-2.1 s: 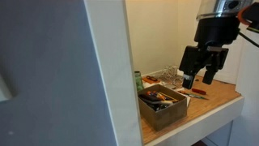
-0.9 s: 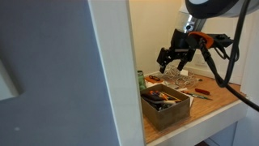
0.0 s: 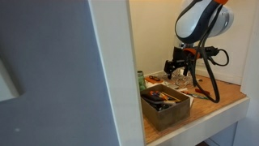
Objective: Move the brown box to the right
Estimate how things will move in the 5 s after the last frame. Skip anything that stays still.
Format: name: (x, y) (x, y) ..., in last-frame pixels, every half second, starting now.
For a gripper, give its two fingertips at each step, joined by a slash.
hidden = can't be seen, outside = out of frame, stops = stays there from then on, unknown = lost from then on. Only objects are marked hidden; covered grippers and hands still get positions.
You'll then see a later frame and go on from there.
brown cardboard box: (166, 106) (166, 106) (166, 106) (166, 106) (166, 106) (166, 106) (165, 105) (165, 103) (166, 98) (168, 82) (171, 74)
gripper: (184, 75)/(170, 78) (185, 77)/(170, 81) (187, 86)/(173, 90) (182, 91)/(172, 95) (179, 95)/(173, 98) (175, 98)/(173, 98) (175, 96)/(173, 97) (175, 91)/(172, 91) (177, 87)/(174, 88) (180, 73)/(177, 73) (185, 66)/(183, 66)

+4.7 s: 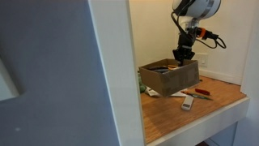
brown cardboard box: (169, 76) (171, 73) (174, 76) (178, 74) (186, 66) (197, 65) (200, 65) (204, 66) (208, 68) (210, 72) (211, 75)
gripper: (183, 69)/(181, 69) (185, 66)/(183, 66) (187, 70)/(185, 70) (189, 67)/(187, 67) (197, 59)/(195, 59) (211, 58)/(209, 58) (210, 57)/(209, 58) (214, 57)/(212, 57) (218, 58)/(216, 59) (219, 61)/(218, 62) (220, 65)/(219, 66)

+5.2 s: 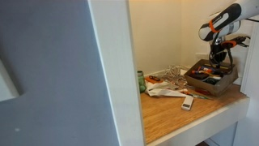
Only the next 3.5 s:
brown cardboard box: (212, 77) (209, 79) (206, 81) (206, 83) stops
red utility knife: (202, 92) (201, 92) (198, 93) (195, 94) stops
gripper: (221, 67)/(219, 68) (219, 70)/(217, 70) (215, 73)/(213, 74) (216, 75)/(214, 76) (216, 77)/(215, 78) (214, 77)/(211, 79) (205, 64)/(197, 68) (199, 62)/(189, 66)

